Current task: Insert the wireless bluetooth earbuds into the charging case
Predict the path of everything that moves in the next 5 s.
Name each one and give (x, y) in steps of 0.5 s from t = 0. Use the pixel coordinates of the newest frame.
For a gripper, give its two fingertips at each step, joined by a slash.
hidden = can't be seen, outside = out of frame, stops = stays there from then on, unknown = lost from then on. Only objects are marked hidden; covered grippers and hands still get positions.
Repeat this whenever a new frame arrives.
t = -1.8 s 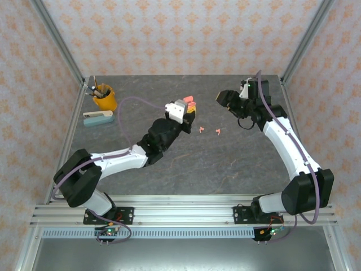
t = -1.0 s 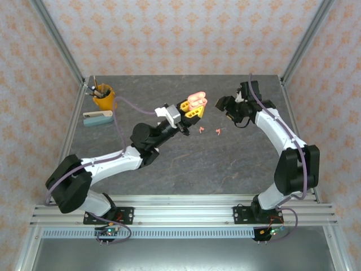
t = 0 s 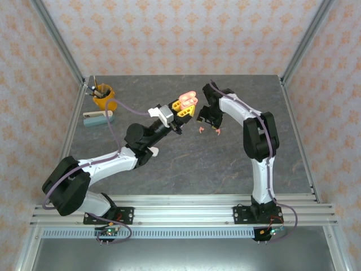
pink charging case: (188, 99) (189, 100) (189, 100) (189, 100) (189, 100) (189, 100) (189, 101) (190, 101) (191, 101) (193, 99) (199, 93)
robot's left gripper: (190, 101)/(193, 104) (191, 102)/(193, 105) (191, 102)/(193, 105) (191, 102)/(193, 105) (191, 102)/(193, 105) (191, 102)/(193, 105) (191, 102)/(194, 105) (192, 103)/(194, 106) (192, 103)/(195, 106) (194, 102)/(197, 106) (200, 95)/(202, 98)
robot's right gripper: (201, 122)/(212, 126) (199, 127)/(208, 130) (199, 127)/(207, 130) (198, 127)/(205, 129) (198, 128)/(205, 130) (200, 128)/(204, 130) (200, 129)/(204, 130) (204, 122)/(208, 123) (214, 102)/(218, 104) (223, 84)/(227, 86) (222, 72)/(226, 74)

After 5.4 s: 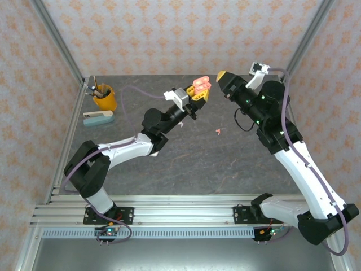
robot's right gripper: (220, 73)/(223, 75) (209, 77)/(212, 78) (205, 79)/(208, 80) (206, 79)/(209, 80) (205, 80)/(209, 81) (205, 82)/(209, 82) (203, 84)/(210, 84) (201, 83)/(210, 85) (199, 81)/(213, 83) (213, 78)/(224, 82) (203, 94)/(215, 97)

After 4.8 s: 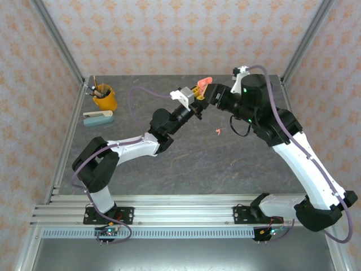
pink charging case: (205, 85) (206, 86) (206, 92) (205, 102) (206, 106) (206, 106) (206, 106) (205, 106) (205, 106) (204, 106) (201, 105)
robot's left gripper: (207, 87)/(210, 90) (207, 88)/(210, 91) (207, 93)/(210, 95) (206, 106)/(208, 109) (207, 108)/(209, 111) (207, 109)/(209, 111) (207, 109)/(210, 111) (207, 109)/(209, 111) (207, 109)/(209, 111) (207, 108)/(210, 110) (202, 107)/(205, 109)
robot's right gripper: (207, 89)/(217, 92) (201, 96)/(213, 98) (210, 93)/(223, 96) (209, 103)/(218, 106) (205, 109)/(215, 112) (202, 110)/(211, 112) (202, 111)/(210, 113) (202, 111)/(210, 113) (204, 112)/(209, 112) (205, 111)/(209, 112) (219, 111)/(224, 112)

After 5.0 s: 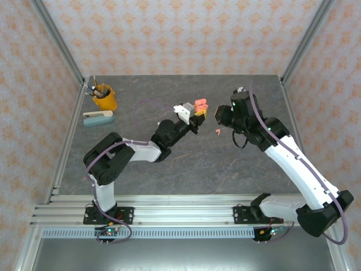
pink charging case: (201, 105) (185, 99) (185, 100) (188, 102) (191, 104) (196, 101) (201, 98) (202, 97) (202, 97) stops
robot's left gripper: (201, 107)/(204, 109) (185, 102)/(188, 103) (185, 102)/(188, 104) (184, 102)/(187, 104) (191, 107)/(194, 109) (200, 102)/(202, 104) (202, 101)/(204, 103) (204, 101)/(206, 103) stops
robot's right gripper: (219, 112)/(224, 113) (214, 137)/(218, 139) (210, 147)/(214, 148) (206, 146)/(216, 148) (220, 105)/(230, 109) (211, 98)/(217, 102) (209, 98)/(213, 101) (208, 95)/(211, 97) (208, 94)/(209, 95) (209, 95)/(209, 95) (211, 96)/(211, 96)

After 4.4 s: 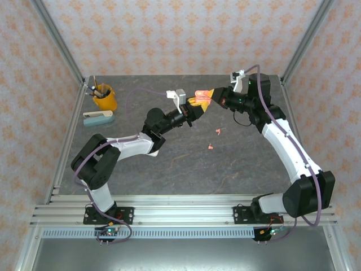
pink charging case: (203, 97) (204, 98) (205, 100) (206, 101) (206, 102) (207, 103) (207, 103) (204, 104) (196, 107) (198, 107) (193, 105)
robot's left gripper: (205, 100)/(207, 102) (206, 101)/(208, 103) (207, 102)/(211, 107) (206, 106)/(210, 111) (208, 106)/(211, 111) (208, 106)/(210, 110) (209, 107)/(210, 109) (209, 106)/(210, 109) (198, 112)/(200, 115) (200, 110)/(203, 113) (196, 108)/(199, 111)
robot's right gripper: (209, 94)/(209, 94) (211, 95)/(211, 96) (212, 97)/(212, 97) (212, 98)/(212, 98) (213, 100)/(213, 100) (213, 100)/(213, 100) (213, 100)/(213, 100) (213, 99)/(216, 99) (221, 96)/(232, 101) (217, 135)/(229, 141) (211, 147)/(222, 150)

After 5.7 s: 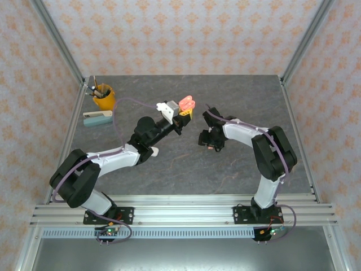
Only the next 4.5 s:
pink charging case: (187, 103) (186, 103) (184, 102) (184, 102) (184, 102) (183, 103) (182, 102) (180, 101) stops
pink earbud: (210, 147) (206, 147) (203, 147) (203, 147) (202, 148) stops
robot's left gripper: (188, 106)/(191, 109) (188, 106)/(191, 109) (185, 104)/(189, 107) (185, 105)/(188, 108) (184, 106)/(187, 108) (184, 105)/(187, 108) (184, 105)/(187, 108) (182, 104)/(186, 107) stops
robot's right gripper: (202, 144)/(213, 146) (194, 146)/(204, 149) (198, 137)/(208, 139) (201, 142)/(213, 142) (201, 147)/(212, 145) (194, 149)/(204, 149) (202, 147)/(213, 148) (197, 146)/(206, 146) (199, 147)/(206, 147) (200, 147)/(205, 147)

